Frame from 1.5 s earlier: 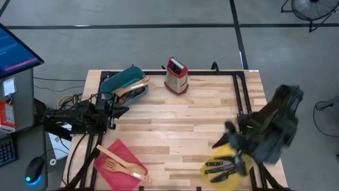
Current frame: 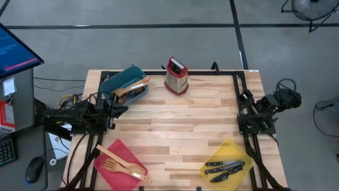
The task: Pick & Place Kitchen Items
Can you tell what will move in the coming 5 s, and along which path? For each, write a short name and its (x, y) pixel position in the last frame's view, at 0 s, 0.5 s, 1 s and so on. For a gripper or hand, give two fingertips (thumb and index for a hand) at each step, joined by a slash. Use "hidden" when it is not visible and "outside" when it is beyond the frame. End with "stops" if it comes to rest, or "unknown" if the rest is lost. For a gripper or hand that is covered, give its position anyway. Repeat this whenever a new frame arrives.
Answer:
robot's left gripper: (128, 108)/(128, 108) (128, 108)/(128, 108) (128, 108)/(128, 108) (128, 108)/(128, 108) (128, 108)/(128, 108) (128, 108)/(128, 108) (127, 104)/(127, 105) (127, 99)/(127, 99) (127, 102)/(127, 102) (129, 103)/(129, 103) (125, 101)/(125, 101)
robot's right gripper: (248, 117)/(242, 109) (232, 132)/(227, 124) (223, 137)/(219, 130) (220, 137)/(216, 129) stops

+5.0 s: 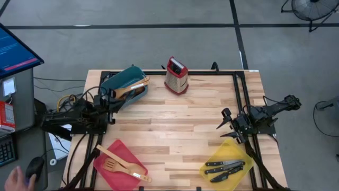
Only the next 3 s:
human hand: (34, 175)/(19, 167) (38, 171)/(19, 162) (40, 171)/(26, 162) (41, 172)/(34, 162) stops

